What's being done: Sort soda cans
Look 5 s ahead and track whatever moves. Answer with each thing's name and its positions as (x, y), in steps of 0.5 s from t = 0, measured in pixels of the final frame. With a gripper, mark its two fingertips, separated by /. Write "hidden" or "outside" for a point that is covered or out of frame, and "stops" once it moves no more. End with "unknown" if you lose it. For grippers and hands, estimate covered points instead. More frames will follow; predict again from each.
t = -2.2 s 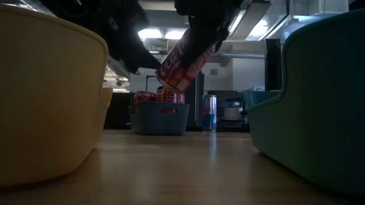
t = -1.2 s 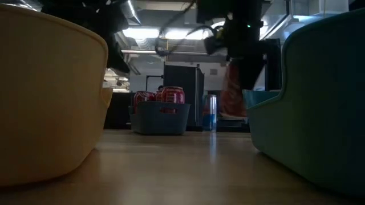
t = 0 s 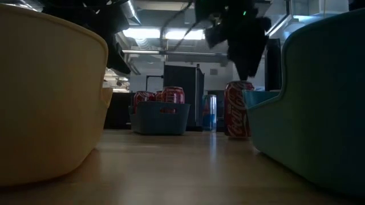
red Coca-Cola can: (239, 110) (239, 110) (239, 110) (239, 110) (237, 110) (226, 95) (212, 77) (190, 83) (168, 89) (155, 97) (154, 108)
red Coca-Cola can: (173, 110) (173, 110) (173, 110) (173, 110) (173, 110) (175, 110) (177, 110) (179, 110) stops
robot's left gripper: (128, 76)/(128, 75) (128, 76)/(128, 76) (128, 76)/(127, 76) (126, 77)/(126, 77) (122, 86)/(122, 86) (124, 118)/(124, 118) (154, 123)/(154, 123) (139, 90)/(139, 90) (109, 48)/(109, 48) stops
robot's right gripper: (252, 75)/(245, 81) (230, 59)/(236, 69) (231, 72)/(238, 83) (233, 84)/(240, 92) (225, 93)/(233, 99) (222, 90)/(229, 95) (203, 58)/(212, 67) (188, 38)/(197, 49) (150, 57)/(164, 59) (144, 85)/(158, 84) (144, 97)/(159, 94)

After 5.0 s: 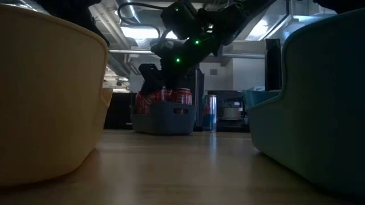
robot's right gripper: (144, 97)/(159, 94) (144, 98)/(159, 95) (142, 97)/(157, 94) (143, 97)/(158, 93) (142, 95)/(160, 91) (144, 62)/(162, 63) (152, 53)/(167, 54) (167, 97)/(174, 85) (165, 99)/(174, 87) (159, 94)/(170, 83) (158, 81)/(170, 72)

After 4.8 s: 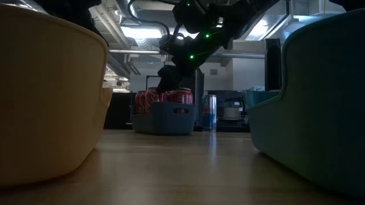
robot's left gripper: (107, 50)/(107, 50) (109, 48)/(109, 48) (109, 48)/(109, 48) (113, 51)/(113, 49) (123, 69)/(124, 65) (132, 78)/(134, 74) stops
robot's right gripper: (158, 91)/(170, 82) (174, 44)/(185, 43) (226, 42)/(236, 43) (232, 58)/(244, 58) (223, 55)/(234, 60) (240, 70)/(242, 74) (339, 63)/(322, 65) outside outside/(362, 25) outside outside

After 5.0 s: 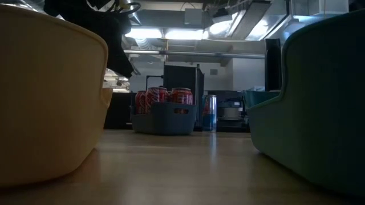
teal plastic basket: (319, 107) (319, 107) (319, 107) (319, 107) (319, 107) (319, 107) (319, 107) (317, 109) (306, 117) (298, 120) (300, 120)
blue and silver Red Bull can: hidden hidden hidden hidden hidden (286, 14) (298, 36) (305, 68) (285, 98) (298, 100) (299, 108)
robot's right gripper: outside outside outside outside outside outside outside/(302, 18) (319, 52)/(306, 60) (291, 85)/(282, 83) (302, 80)/(296, 80) (304, 92)/(298, 93)

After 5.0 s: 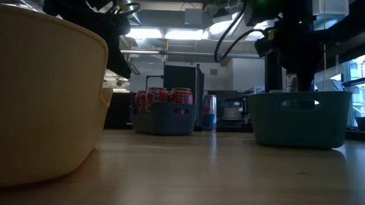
blue and silver Red Bull can: (209, 113) (209, 113) (209, 113) (209, 113) (209, 113) (209, 113) (209, 113) (209, 111) (209, 96) (224, 69) (249, 59)
robot's left gripper: (128, 80)/(129, 77) (128, 80)/(129, 77) (129, 80)/(129, 77) (130, 80)/(130, 77) (138, 72)/(138, 69) stops
robot's right gripper: (304, 92)/(298, 92) (310, 92)/(302, 92) (276, 53)/(273, 56) (216, 59)/(226, 61) (204, 65)/(217, 69) (201, 86)/(216, 90) (201, 101)/(216, 103) (203, 107)/(214, 108) (202, 87)/(211, 88) (218, 58)/(227, 61) (239, 48)/(250, 52)

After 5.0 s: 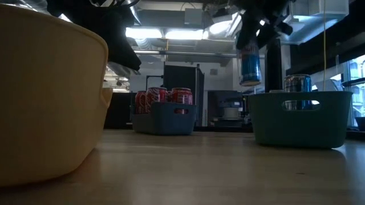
blue and silver Red Bull can: (249, 59) (255, 60) (255, 81) (261, 95) (265, 107) stops
robot's left gripper: (138, 72)/(139, 68) (139, 71)/(140, 67) (139, 71)/(140, 67) (139, 71)/(140, 67) (139, 71)/(140, 67) (140, 70)/(141, 66) (140, 70)/(141, 66) (140, 70)/(141, 66) (138, 71)/(142, 70) (124, 64)/(130, 65) (69, 68)/(71, 67)
robot's right gripper: (239, 48)/(250, 52) (245, 48)/(258, 51) (244, 68)/(258, 68) (246, 84)/(261, 82) (247, 98)/(263, 93) (247, 97)/(268, 90) (247, 80)/(268, 76) (228, 49)/(247, 47) (217, 45)/(235, 44) (217, 50)/(235, 49) (217, 50)/(235, 47)

